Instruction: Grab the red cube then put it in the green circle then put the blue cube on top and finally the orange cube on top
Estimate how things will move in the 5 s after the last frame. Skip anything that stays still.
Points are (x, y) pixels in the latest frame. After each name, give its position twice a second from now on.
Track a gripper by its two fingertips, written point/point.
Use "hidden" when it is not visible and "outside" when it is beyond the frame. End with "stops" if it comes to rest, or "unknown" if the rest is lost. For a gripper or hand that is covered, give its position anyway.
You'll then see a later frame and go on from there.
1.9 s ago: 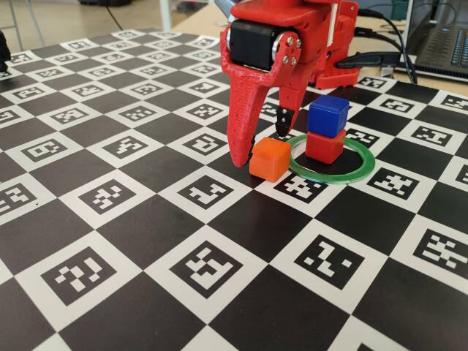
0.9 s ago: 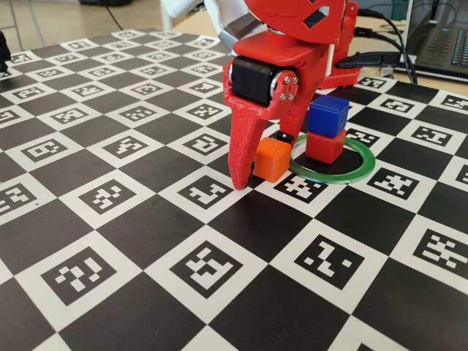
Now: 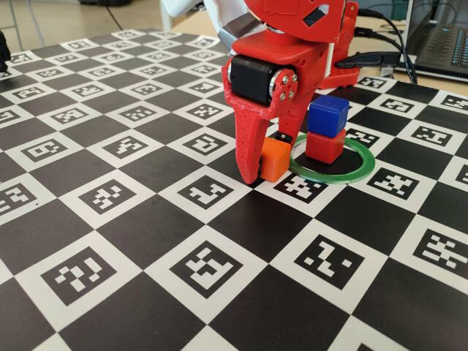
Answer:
orange cube: (270, 159) (271, 158) (272, 145) (271, 90) (288, 29) (328, 11) (361, 31) (364, 42) (356, 60) (339, 75) (330, 77)
red gripper: (251, 183)/(282, 159) (255, 179)/(280, 159) (255, 167)/(281, 146) (252, 111)/(280, 92) (267, 49)/(296, 31) (309, 30)/(334, 12) (344, 50)/(365, 32) (346, 62)/(369, 42) (340, 80)/(361, 61) (325, 97)/(344, 75) (316, 99)/(337, 76)

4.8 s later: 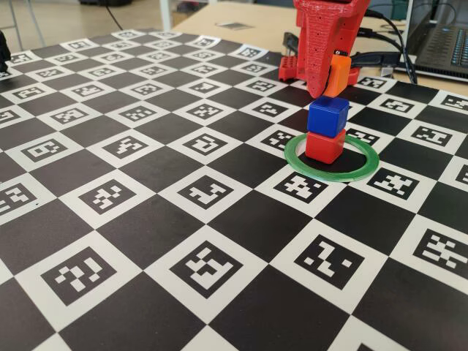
orange cube: (330, 75) (329, 79) (331, 80) (334, 81) (334, 82) (333, 85) stops
red gripper: (316, 98)/(337, 75) (315, 101)/(336, 78) (316, 102)/(338, 80) (318, 102)/(341, 80) (318, 103)/(341, 81) (317, 107)/(339, 85) (314, 111)/(339, 87) (307, 102)/(339, 78) (292, 33)/(327, 27) (254, 33)/(271, 31) (213, 49)/(211, 48)

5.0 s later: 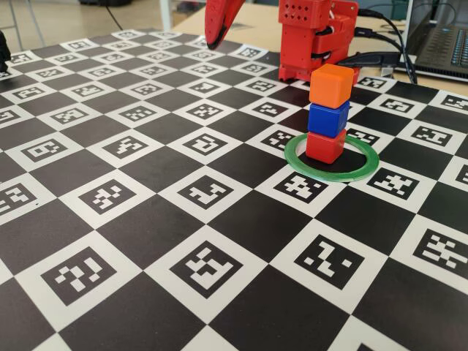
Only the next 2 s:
red gripper: (213, 49)/(211, 48) (226, 77)/(223, 76) (240, 99)/(236, 99) (252, 98)/(247, 98) (255, 98)/(251, 98)

